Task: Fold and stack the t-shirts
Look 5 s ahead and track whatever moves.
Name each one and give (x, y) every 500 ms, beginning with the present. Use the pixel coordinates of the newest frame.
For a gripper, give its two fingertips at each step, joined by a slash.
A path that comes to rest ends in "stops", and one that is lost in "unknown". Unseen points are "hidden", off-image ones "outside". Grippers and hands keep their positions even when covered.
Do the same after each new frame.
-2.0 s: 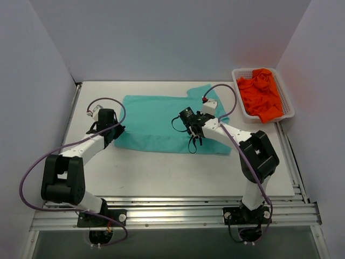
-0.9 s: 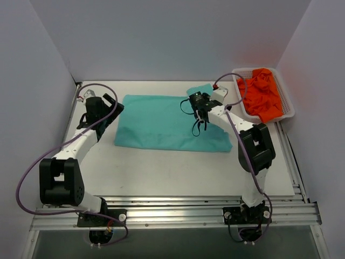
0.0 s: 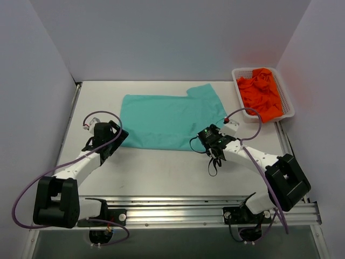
teal t-shirt: (175, 121) (175, 121) (176, 122) (176, 122) (175, 128) (173, 136) (173, 142) stops
robot's left gripper: (116, 146)/(127, 133) (120, 145)/(130, 134) (123, 142)/(127, 138) (125, 141)/(125, 141) (124, 143)/(124, 143) (122, 153)/(122, 153) (119, 160)/(121, 157) (111, 155)/(123, 142) (111, 122)/(124, 110) (105, 119)/(116, 108) (108, 120)/(119, 109)
robot's right gripper: (212, 141)/(228, 150) (211, 142)/(225, 151) (214, 146)/(223, 152) (218, 148)/(218, 148) (217, 152)/(217, 152) (215, 158)/(215, 158) (212, 158)/(222, 165) (213, 146)/(229, 158) (193, 117)/(211, 124) (200, 114)/(218, 119) (202, 115)/(220, 120)

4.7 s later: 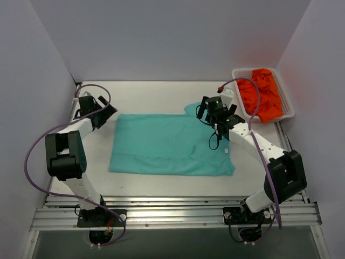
robot's left gripper: (106, 120)/(116, 109) (110, 121)/(120, 111) (118, 119)/(126, 111) (123, 117)/(123, 117) (124, 117)/(124, 117) (124, 118)/(124, 118) (124, 118)/(124, 118) (124, 118)/(124, 118) (124, 118)/(124, 118) (124, 114)/(124, 114) (122, 109)/(122, 109)
robot's right gripper: (203, 113)/(220, 118) (203, 116)/(220, 121) (204, 116)/(221, 121) (206, 116)/(222, 123) (201, 96)/(215, 102) (201, 100)/(215, 105) (201, 99)/(213, 103) (204, 99)/(208, 101) (205, 100)/(205, 100) (207, 102)/(207, 102) (208, 93)/(208, 93)

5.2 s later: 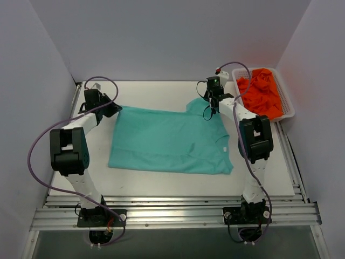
teal t-shirt: (173, 139) (172, 141) (171, 143) (169, 148) (169, 150) (169, 151) (169, 151) (169, 148) (159, 138) (149, 130) (149, 130)
robot's left gripper: (121, 107)/(121, 107) (119, 112)/(119, 112) (117, 119)/(117, 119) (113, 125)/(113, 125) (110, 132)/(116, 128) (96, 133)/(110, 123) (114, 139)/(127, 129) (119, 134)/(131, 125) (119, 131)/(131, 122) (116, 128)/(128, 118) (113, 126)/(125, 117)
robot's right gripper: (209, 96)/(209, 96) (209, 104)/(209, 104) (211, 109)/(211, 109) (213, 122)/(213, 122) (213, 141)/(218, 144) (207, 138)/(223, 147) (201, 140)/(212, 144) (206, 145)/(206, 145) (183, 113)/(183, 113) (158, 91)/(171, 94) (159, 77)/(178, 80)

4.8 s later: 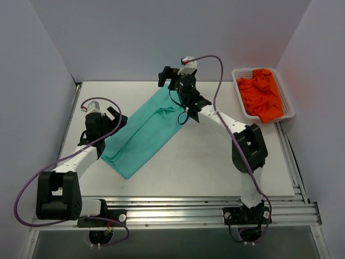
teal t-shirt: (149, 130) (149, 130) (149, 130) (149, 130) (149, 130) (162, 128) (172, 128) (176, 130) stops
robot's left gripper: (114, 126)/(126, 117) (110, 126)/(123, 117) (107, 128)/(120, 118) (104, 128)/(116, 118) (102, 130)/(114, 120) (101, 132)/(113, 121) (109, 131)/(119, 121) (128, 131)/(143, 125) (136, 134)/(153, 132) (141, 138)/(158, 137) (146, 154)/(163, 155)
robot's right gripper: (160, 74)/(177, 75) (148, 138)/(165, 138) (138, 162)/(156, 162) (129, 165)/(146, 165) (129, 165)/(136, 165) (151, 161)/(151, 161) (187, 158)/(187, 158) (197, 157)/(202, 160) (194, 155)/(210, 163) (192, 158)/(208, 163) (193, 162)/(209, 167)

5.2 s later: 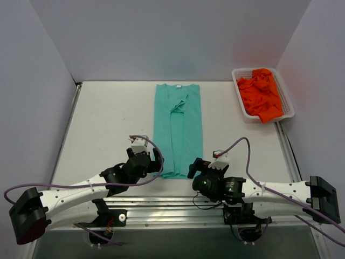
teal t-shirt: (177, 131) (177, 131) (177, 131) (178, 131) (179, 132) (181, 136) (179, 136) (178, 132) (177, 125) stops
robot's left gripper: (146, 158)/(164, 159) (144, 171)/(161, 172) (152, 171)/(168, 172) (153, 171)/(168, 171) (160, 172)/(160, 172) (159, 173)/(159, 173) (154, 175)/(154, 175) (153, 159)/(153, 159) (149, 138)/(149, 138) (153, 121)/(153, 121) (148, 113)/(162, 109)
robot's right gripper: (191, 166)/(207, 169) (192, 174)/(208, 179) (190, 175)/(205, 180) (193, 172)/(199, 175) (198, 176)/(198, 176) (202, 178)/(202, 178) (200, 178)/(200, 178) (199, 161)/(199, 161) (202, 139)/(202, 139) (197, 129)/(197, 130) (191, 113)/(206, 120)

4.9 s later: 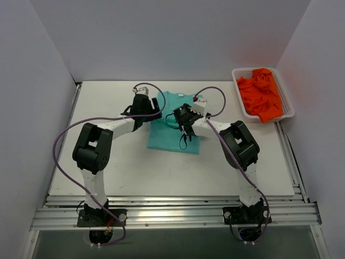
teal t-shirt: (176, 122) (176, 122) (176, 122) (176, 123) (177, 125) (176, 134) (171, 143) (171, 139) (170, 134) (170, 129) (173, 124)
robot's left gripper: (149, 116)/(162, 113) (141, 106)/(156, 101) (139, 151)/(152, 146) (145, 145)/(157, 140) (150, 144)/(150, 144) (151, 147)/(151, 147) (142, 157)/(142, 157) (145, 142)/(145, 142) (146, 131)/(146, 131) (141, 112)/(147, 109) (135, 98)/(148, 91)
robot's right gripper: (190, 118)/(203, 124) (198, 113)/(213, 122) (188, 149)/(204, 155) (187, 146)/(200, 151) (192, 149)/(193, 149) (190, 157)/(190, 157) (189, 166)/(190, 166) (196, 147)/(197, 147) (196, 137)/(196, 138) (188, 113)/(192, 115) (196, 95)/(211, 103)

